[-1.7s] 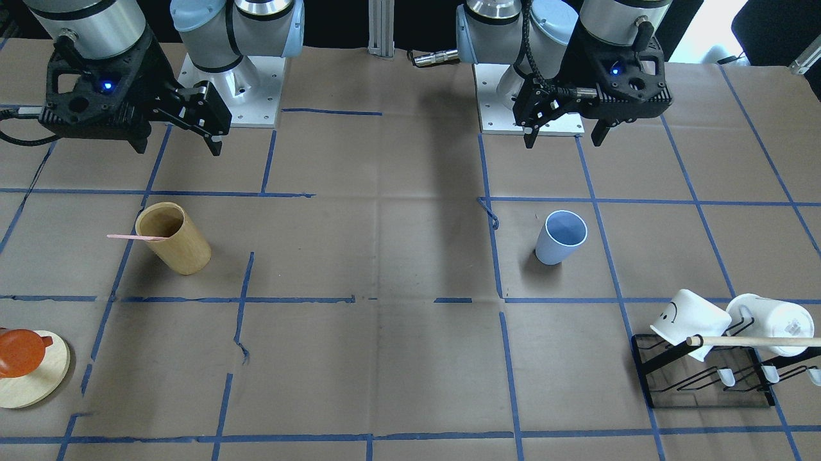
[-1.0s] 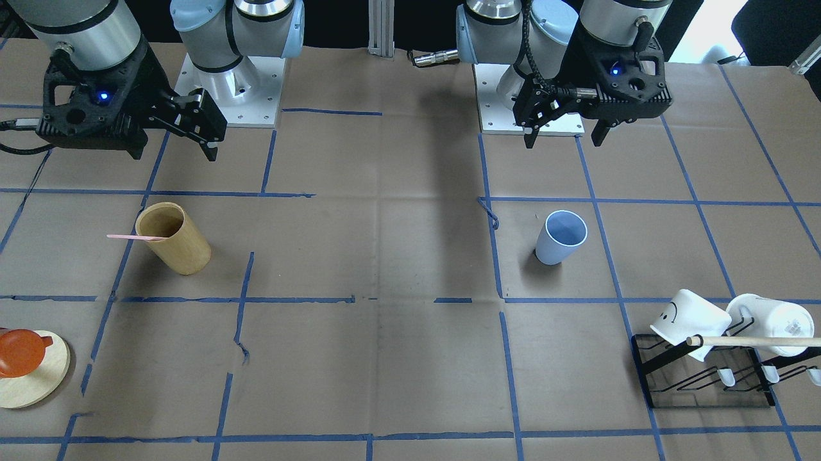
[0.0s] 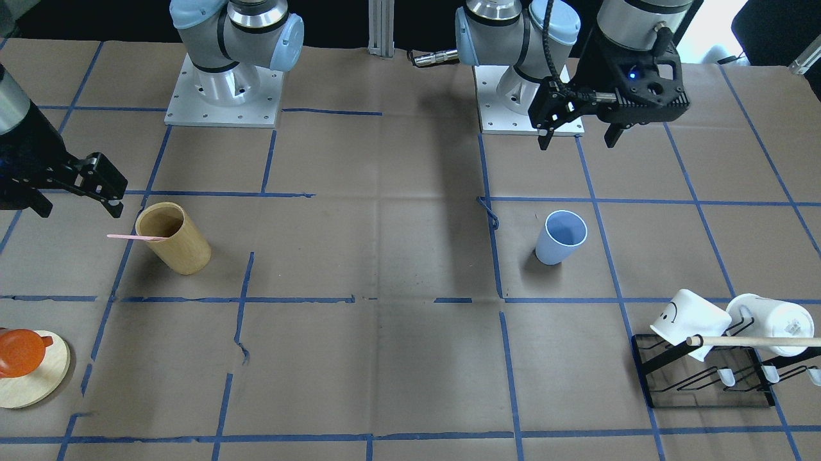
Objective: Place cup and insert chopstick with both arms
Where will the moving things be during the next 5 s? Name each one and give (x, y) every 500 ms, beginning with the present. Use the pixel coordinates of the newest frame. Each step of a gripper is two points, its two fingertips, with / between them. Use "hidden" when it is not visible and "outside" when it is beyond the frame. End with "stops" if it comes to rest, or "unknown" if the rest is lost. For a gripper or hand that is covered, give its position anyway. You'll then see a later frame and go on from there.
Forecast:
light blue cup: (561, 237) (561, 237) (561, 237) (556, 242) (551, 247) (512, 258) (450, 275) (388, 292) (377, 293) stops
pink chopstick: (137, 237) (137, 237) (137, 237) (134, 237) (131, 237) (142, 227) (162, 210) (181, 194) (186, 193) (200, 201) (252, 229)
robot's left gripper: (604, 145)/(544, 147) (618, 182)/(564, 181) (583, 225)/(538, 224) (566, 235)/(533, 234) (550, 239)/(542, 239) (498, 254)/(496, 255) (408, 280)/(406, 281) (365, 291)/(363, 291) (376, 283)/(347, 288) (406, 252)/(351, 258) (493, 193)/(431, 191)
robot's right gripper: (116, 211)/(49, 209) (138, 239)/(77, 237) (148, 240)/(94, 237) (136, 242)/(111, 241) (116, 243)/(112, 243) (81, 229)/(77, 229) (105, 199)/(100, 199) (151, 192)/(146, 191) (155, 192)/(150, 192) (158, 199)/(153, 198) (181, 213)/(176, 213)

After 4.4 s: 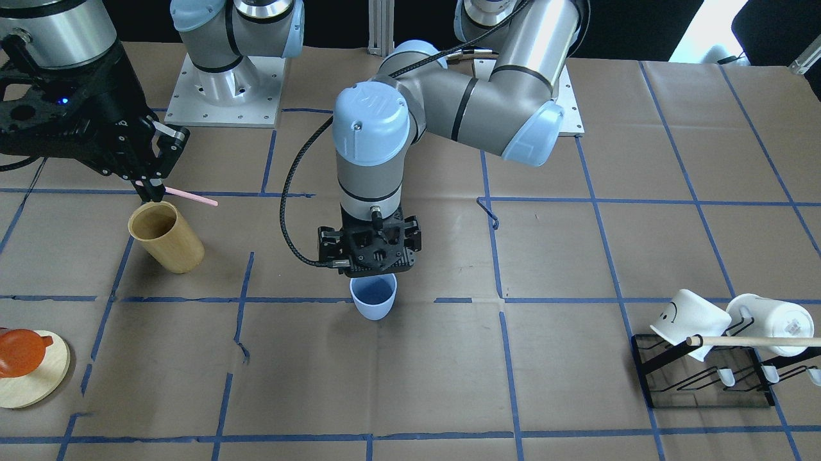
pink chopstick: (189, 195) (241, 223) (293, 252) hidden hidden hidden hidden hidden (366, 305) stops
robot's left gripper: (398, 261)/(344, 268) (473, 207)/(413, 207) (545, 165)/(481, 158) (586, 151)/(524, 147) stops
robot's right gripper: (157, 197)/(152, 196) (172, 209)/(167, 209) (252, 249)/(247, 249) (344, 291)/(339, 291) (360, 309)/(355, 308) (359, 313)/(355, 313) (363, 311)/(352, 310) (367, 311)/(316, 304) (269, 254)/(196, 244) (202, 194)/(129, 187) (211, 183)/(143, 175)

